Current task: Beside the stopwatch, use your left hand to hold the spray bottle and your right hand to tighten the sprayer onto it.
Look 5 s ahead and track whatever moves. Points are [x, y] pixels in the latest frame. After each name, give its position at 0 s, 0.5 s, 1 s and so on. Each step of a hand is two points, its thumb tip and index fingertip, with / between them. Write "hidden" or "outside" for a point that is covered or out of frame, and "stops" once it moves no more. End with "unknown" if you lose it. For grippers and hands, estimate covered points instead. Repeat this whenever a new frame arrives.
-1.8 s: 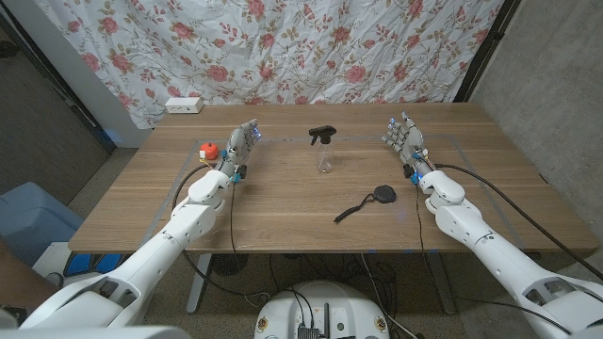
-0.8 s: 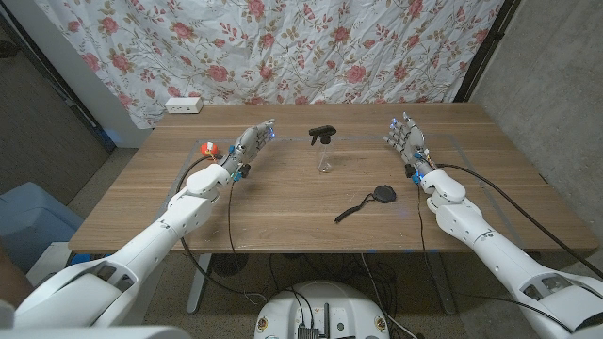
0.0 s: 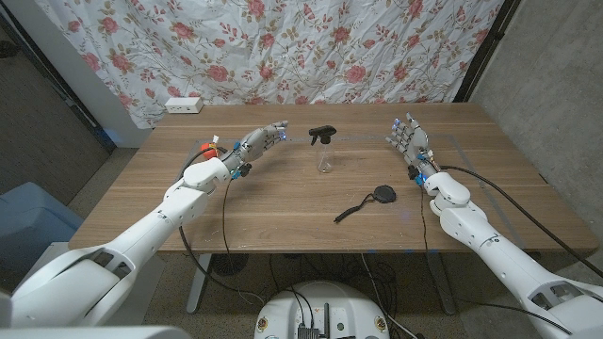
left robot hand: [287, 121]/[285, 129] [294, 125]/[291, 132] [302, 130]/[297, 136] [308, 134]/[303, 140] [312, 141]/[308, 141] [315, 148]/[312, 141] [318, 156]/[317, 141] [320, 158]/[320, 143] [322, 160]/[323, 144] stops
right robot hand: [408, 114]/[397, 121] [410, 114]/[398, 121] [411, 115]/[399, 122] [412, 116]/[400, 123] [412, 117]/[401, 124] [412, 117]/[401, 124] [413, 118]/[401, 124] [415, 117]/[403, 124] stops

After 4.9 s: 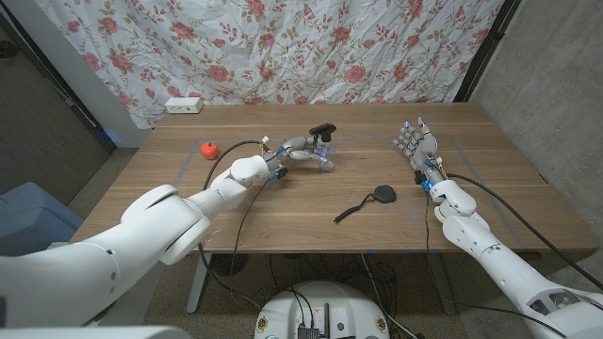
clear spray bottle with black sprayer: [325, 147] [326, 146] [327, 145] [328, 146] [330, 146] [332, 147] [334, 148] stops
right robot hand: [419, 117]/[406, 123] [416, 115]/[405, 121] [411, 111]/[401, 116] [400, 108]/[395, 110] [388, 112]/[387, 107] [380, 114]/[381, 105] [371, 115]/[374, 103] [364, 117]/[368, 101] [360, 121]/[364, 104] [351, 125]/[356, 109] [345, 129]/[350, 114]

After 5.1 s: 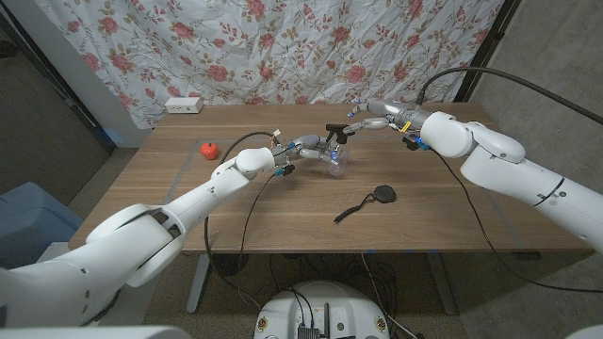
right robot hand: [344, 130]/[349, 115] [340, 134]/[347, 120] [338, 136]/[346, 123] [338, 135]/[347, 124] [339, 134]/[349, 125] [337, 134]/[351, 125] [337, 133]/[352, 124] [337, 133]/[353, 124] [338, 132]/[354, 123] stops

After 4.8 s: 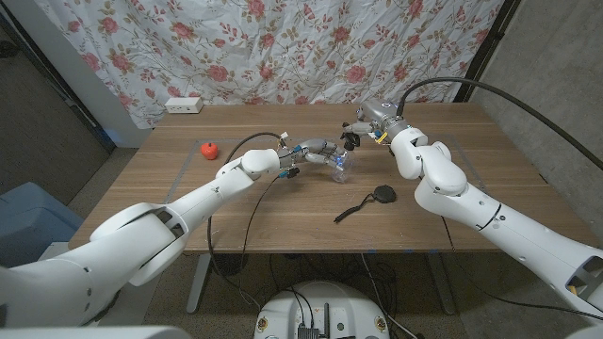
right robot hand: [343, 129]/[358, 123] [347, 128]/[360, 123] [348, 127]/[361, 123] [346, 124]/[362, 121] [343, 119]/[365, 116] [347, 115]/[370, 111] [354, 118]/[369, 110] [357, 122]/[364, 111] [360, 127]/[360, 110] [364, 132]/[360, 111] [368, 135]/[359, 113]

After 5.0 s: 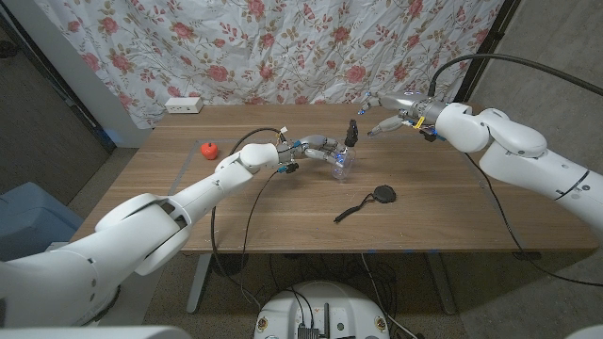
right robot hand: [368, 135]/[359, 113] [367, 134]/[354, 112] [365, 137]/[350, 116] [364, 139]/[348, 119] [364, 141]/[348, 123] [365, 141]/[350, 126] [365, 142]/[353, 130] [363, 140]/[355, 132] [360, 137]/[355, 131] stops

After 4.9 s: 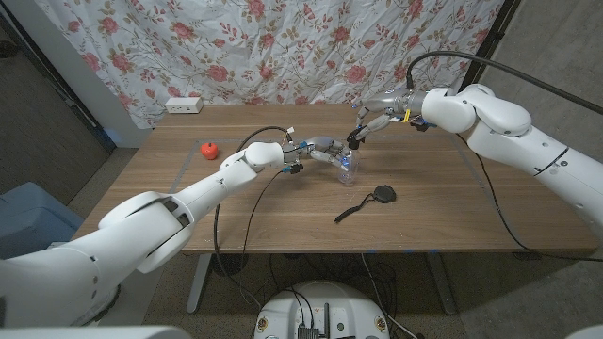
right robot hand: [356, 137]/[357, 129] [354, 137]/[360, 129] [353, 136]/[362, 128] [350, 135]/[361, 126] [349, 133]/[361, 125] stops

